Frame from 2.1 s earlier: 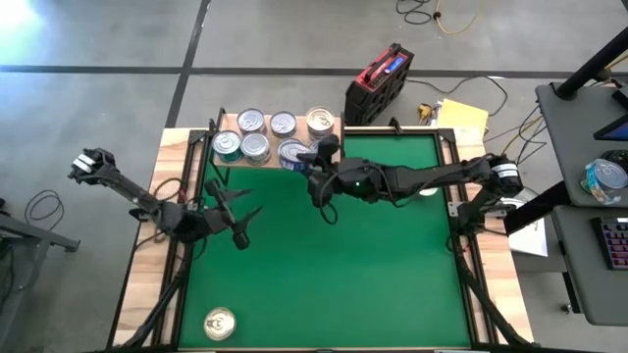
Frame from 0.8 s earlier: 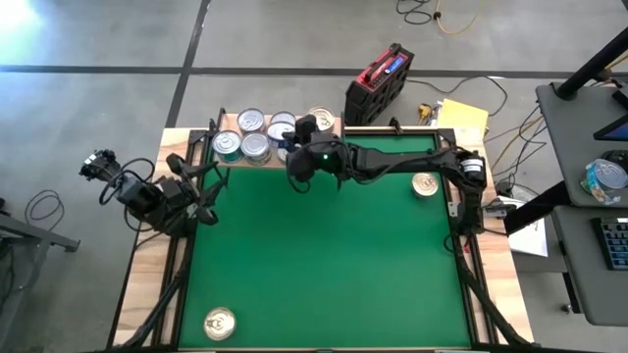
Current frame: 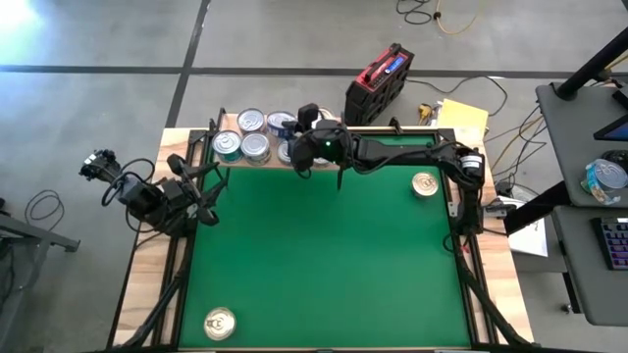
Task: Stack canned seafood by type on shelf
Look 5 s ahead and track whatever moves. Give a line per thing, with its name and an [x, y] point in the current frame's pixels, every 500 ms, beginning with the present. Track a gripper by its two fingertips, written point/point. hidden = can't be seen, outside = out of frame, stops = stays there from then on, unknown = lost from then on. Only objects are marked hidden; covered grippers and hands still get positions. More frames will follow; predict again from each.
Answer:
blue-label can with silver lid: [282, 125] [279, 122] [272, 121] [269, 111] [266, 109] [273, 115] [280, 122] stops
robot's right gripper: [282, 133]/[282, 125] [280, 129]/[280, 121] [273, 129]/[274, 120] [271, 121]/[272, 112] [266, 117]/[267, 108] [283, 124]/[282, 116] stops

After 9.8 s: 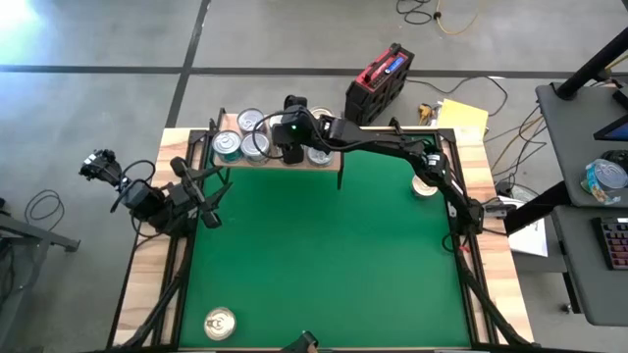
robot's left gripper: [224, 169]/[232, 183] [224, 169]/[233, 183] [224, 169]/[233, 183] [224, 169]/[233, 183] [226, 170]/[233, 184] [248, 199]/[251, 214] [256, 206]/[260, 221] [262, 204]/[267, 219] [262, 201]/[268, 216] [260, 197]/[266, 211] [259, 197]/[266, 211]
robot's right gripper: [278, 138]/[279, 115] [279, 137]/[280, 115] [279, 135]/[280, 112] [279, 133]/[280, 110] [283, 141]/[285, 117] [314, 184]/[316, 163] [358, 192]/[363, 181] [391, 187]/[396, 183] [416, 183]/[416, 183] [419, 185]/[420, 185] [412, 190]/[412, 190]

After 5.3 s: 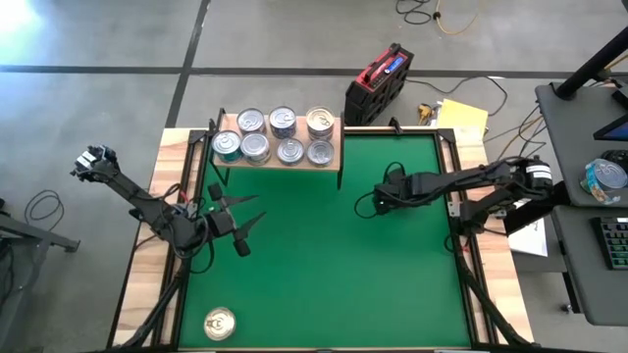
pink-label can with gold lid: hidden [368, 209] [359, 216] [347, 226] [342, 231] stops
robot's left gripper: [259, 196]/[266, 211] [260, 197]/[266, 211] [262, 199]/[268, 213] [270, 208]/[276, 222] [292, 238]/[293, 249] [315, 238]/[315, 238] [333, 235]/[333, 235] [331, 238]/[331, 238] [334, 233]/[334, 233] stops
robot's right gripper: [397, 197]/[398, 197] [362, 212]/[363, 212] [367, 206]/[367, 206] [352, 219]/[352, 219] [344, 226]/[344, 226] [369, 222]/[369, 222] [362, 234]/[364, 231] [358, 230]/[366, 222] [354, 230]/[363, 221] [349, 234]/[358, 225] [348, 234]/[358, 225]

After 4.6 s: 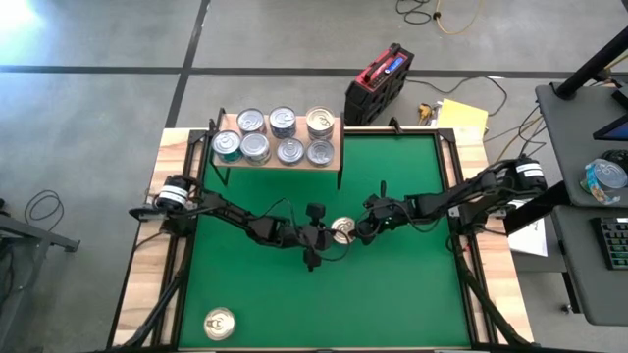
pink-label can with gold lid: [343, 230] [342, 230] [341, 228] [340, 225] [339, 225] [340, 226] [341, 226] [348, 214] [336, 172] [319, 126] [320, 120]
robot's left gripper: [334, 232]/[334, 232] [332, 233]/[332, 233] [332, 233]/[332, 233] [332, 234]/[332, 234] [333, 233]/[333, 233] [333, 232]/[333, 232] [332, 237]/[332, 237] [324, 238]/[324, 238] [297, 216]/[297, 216] [282, 201]/[282, 201] [281, 198]/[281, 198]
robot's right gripper: [349, 234]/[358, 225] [347, 233]/[357, 225] [344, 232]/[352, 224] [344, 231]/[348, 223] [344, 233]/[347, 219] [334, 238]/[335, 222] [336, 234]/[336, 224] [349, 224]/[351, 215] [337, 178]/[339, 173] [320, 132]/[322, 131] [325, 110]/[328, 112]

